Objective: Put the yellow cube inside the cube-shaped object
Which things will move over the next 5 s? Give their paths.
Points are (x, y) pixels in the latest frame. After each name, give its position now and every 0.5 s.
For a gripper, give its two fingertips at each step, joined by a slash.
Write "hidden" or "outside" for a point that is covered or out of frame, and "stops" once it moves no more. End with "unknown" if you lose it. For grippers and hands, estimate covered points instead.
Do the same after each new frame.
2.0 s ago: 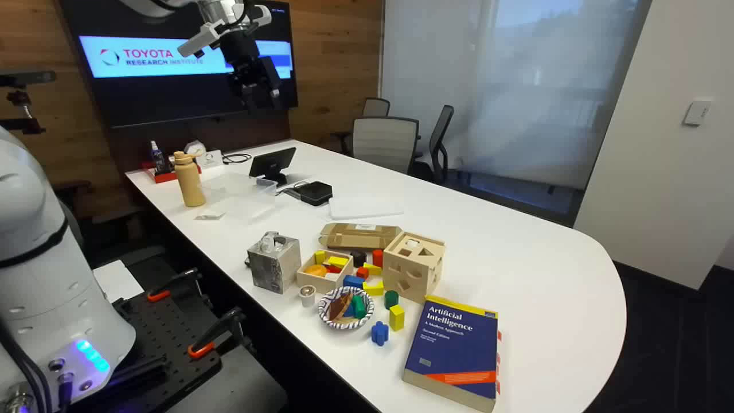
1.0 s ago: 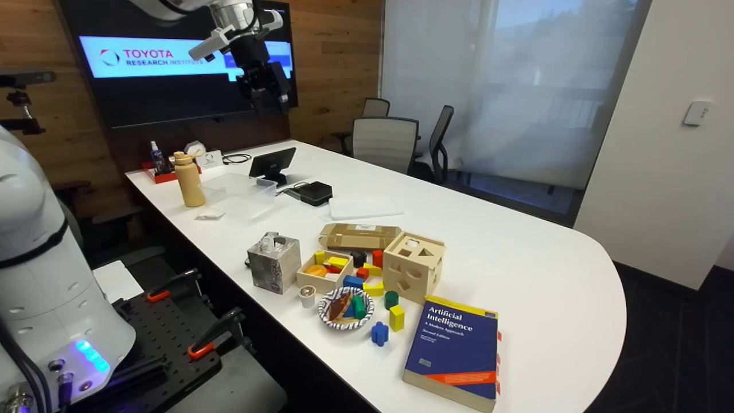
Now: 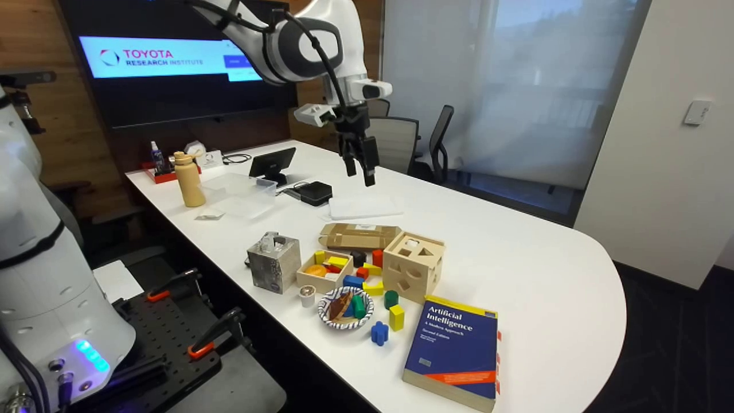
gripper: (371, 184)/(353, 175) (382, 220)/(364, 205) (383, 221)/(366, 206) (388, 243)/(371, 228) (399, 275)/(381, 256) (408, 304)/(388, 281) (408, 310)/(389, 288) (405, 319)/(386, 295) (403, 323)/(387, 302) (398, 319)/(391, 310) (399, 315)/(392, 306)

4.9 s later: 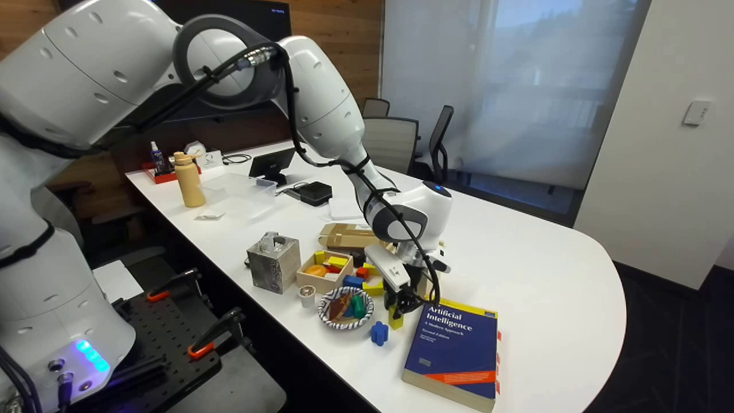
yellow cube block: (396, 318) (412, 290) (425, 240) (414, 225) (401, 228) (400, 235) (401, 236) (401, 240) stops
gripper: (397, 317)/(390, 309) (413, 292)/(405, 285) (428, 237)/(418, 233) (417, 217)/(407, 214) (405, 225)/(395, 222) (403, 233)/(394, 229) (405, 234)/(395, 230) (404, 237)/(395, 233) stops

